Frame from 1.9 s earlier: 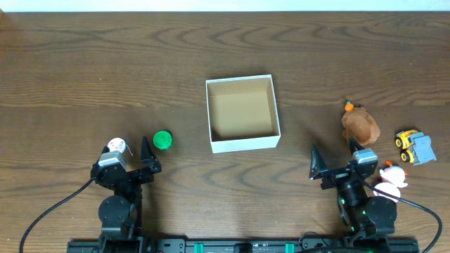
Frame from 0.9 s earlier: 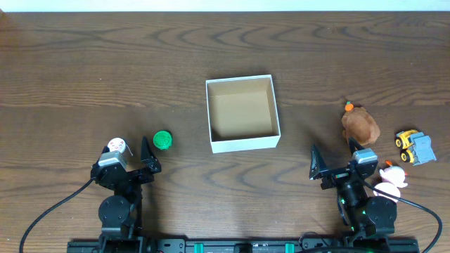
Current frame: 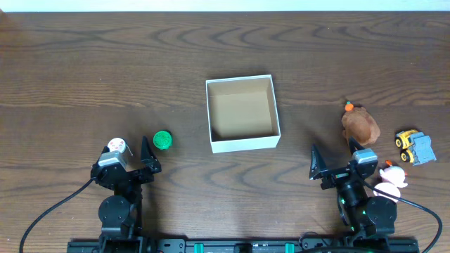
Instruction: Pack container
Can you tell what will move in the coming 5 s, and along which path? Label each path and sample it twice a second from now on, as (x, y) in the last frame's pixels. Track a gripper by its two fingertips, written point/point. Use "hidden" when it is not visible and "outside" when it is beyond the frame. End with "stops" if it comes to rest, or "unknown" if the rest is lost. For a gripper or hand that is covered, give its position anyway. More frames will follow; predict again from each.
robot's left gripper: (108, 147)/(144, 139) (108, 147)/(144, 139) (108, 147)/(144, 139) (108, 147)/(144, 139) (95, 146)/(135, 135) (103, 143)/(142, 134) (104, 140)/(143, 131) (106, 138)/(144, 129) stops
robot's right gripper: (313, 145)/(347, 139) (313, 145)/(347, 139) (314, 144)/(349, 138) (314, 144)/(348, 141) (348, 127)/(387, 134) (383, 111)/(424, 118) (390, 117)/(429, 106) (411, 137)/(449, 134) (400, 147)/(432, 145) (409, 147)/(429, 147) (412, 146)/(427, 146)

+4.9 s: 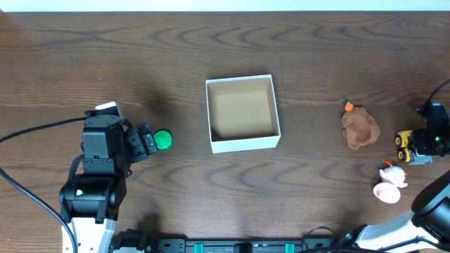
yellow and grey toy truck: (414, 147) (420, 134) (332, 103) (255, 81) (247, 105) (243, 107) stops
brown plush animal with orange fruit: (361, 126) (361, 126) (361, 126) (361, 126) (361, 126) (361, 126) (361, 127) (361, 127) (335, 85) (286, 85) (254, 97)
robot's right gripper: (411, 147)/(427, 147) (417, 129)/(434, 130) (344, 63)/(363, 62) (248, 88)/(264, 86) (241, 102)/(260, 101) (279, 64)/(318, 64) (361, 118)/(399, 125) (360, 126)/(366, 127) (339, 92)/(340, 92) (266, 77)/(267, 77) (255, 100)/(256, 100)

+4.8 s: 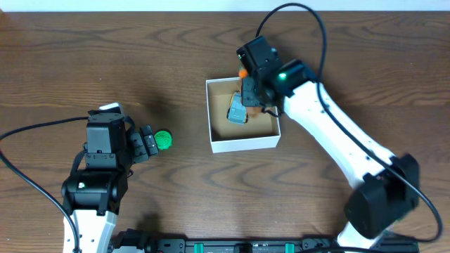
white cardboard box: (243, 113) (243, 113) (232, 108) (236, 111) (241, 115) (240, 115) (243, 112) stops
yellow and grey toy truck: (240, 108) (240, 108) (227, 104) (232, 107) (222, 112) (220, 120) (224, 119) stops
brown plush animal with orange fruit: (255, 93) (254, 101) (242, 97) (251, 103) (244, 102) (251, 108) (255, 105) stops
robot's right gripper: (256, 96)/(257, 96) (256, 101)/(257, 101) (239, 94)/(240, 94) (255, 104)/(256, 104) (243, 102)/(244, 102) (252, 107)/(256, 107) (247, 103)/(269, 102) (317, 71)/(349, 84) (386, 129)/(412, 159) (373, 166)/(395, 195) (382, 189)/(383, 192)

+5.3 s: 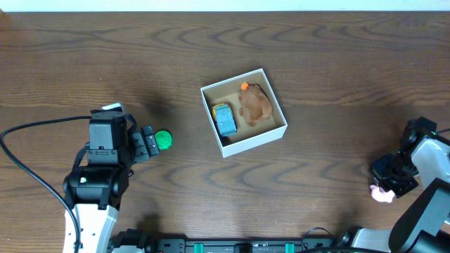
white cardboard box: (243, 112) (243, 112) (243, 112) (243, 112) (243, 112) (242, 113) (237, 113) (233, 114) stops
yellow and grey toy truck: (224, 119) (224, 119) (224, 119) (224, 119) (226, 122) (227, 126) (220, 125) (215, 124) stops
brown plush animal with orange fruit: (255, 105) (255, 105) (255, 105) (255, 105) (255, 105) (255, 105) (251, 107) (248, 109) stops
pink toy duck with hat: (385, 186) (329, 75) (237, 91) (226, 96) (229, 101) (231, 103) (228, 103) (225, 103) stops
robot's left gripper: (110, 142)/(147, 133) (110, 142)/(147, 133) (110, 142)/(147, 133) (110, 142)/(147, 133) (110, 142)/(147, 133) (110, 143)/(147, 133) (110, 143)/(147, 133) (110, 143)/(147, 133) (111, 137)/(149, 128) (136, 136)/(168, 131) (147, 145)/(178, 141)
robot's right gripper: (381, 188)/(381, 188) (336, 87)/(336, 87) (244, 100)/(244, 100) (240, 98)/(248, 95) (236, 102)/(255, 94) (294, 102)/(306, 103) (289, 123)/(302, 122) (268, 131)/(280, 128) (296, 108)/(329, 108) (326, 92)/(363, 97) (325, 93)/(362, 98)

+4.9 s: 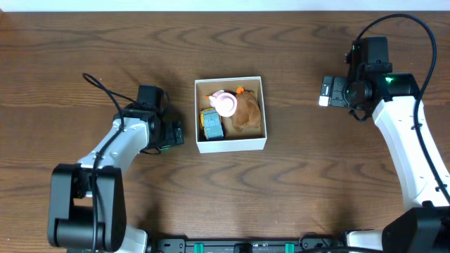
round green toy: (162, 140) (162, 140) (162, 140) (162, 140) hidden hidden (232, 135) stops
robot's left gripper: (146, 143)/(177, 139) (148, 143)/(179, 139) (155, 142)/(172, 140) (156, 139)/(171, 137) (201, 98)/(219, 102) (222, 114)/(246, 124) (166, 100)/(203, 102) (67, 140)/(97, 112) (100, 162)/(128, 140) (107, 171)/(136, 154) (109, 171)/(136, 155)
robot's right gripper: (325, 93)/(362, 98) (325, 96)/(362, 100) (325, 96)/(362, 100) (325, 96)/(362, 100) (325, 96)/(362, 100) (325, 96)/(362, 100) (325, 96)/(362, 99) (325, 100)/(362, 103) stops

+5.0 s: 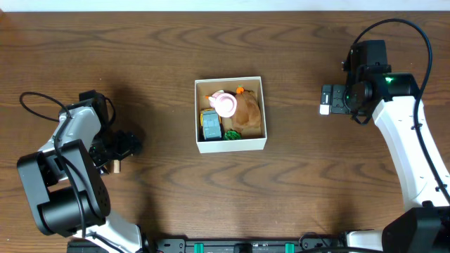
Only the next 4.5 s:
small rattle drum with wooden handle: (117, 153) (117, 153) (118, 154) (118, 154) (117, 143) (194, 93) hidden hidden (211, 100) (211, 100)
robot's left gripper: (109, 171)/(136, 155) (116, 169)/(135, 158) (121, 167)/(131, 161) (124, 166)/(128, 164) (122, 161)/(125, 160) (189, 95)/(192, 96) (212, 102)/(214, 103) (192, 95)/(211, 104) (161, 78)/(196, 86) (117, 78)/(157, 79)
robot's right gripper: (325, 103)/(363, 105) (325, 103)/(363, 106) (325, 103)/(363, 106) (325, 103)/(363, 106) (325, 103)/(363, 105) (325, 102)/(363, 105) (325, 102)/(363, 105) (325, 102)/(363, 105) (324, 76)/(362, 78) (323, 58)/(362, 61)

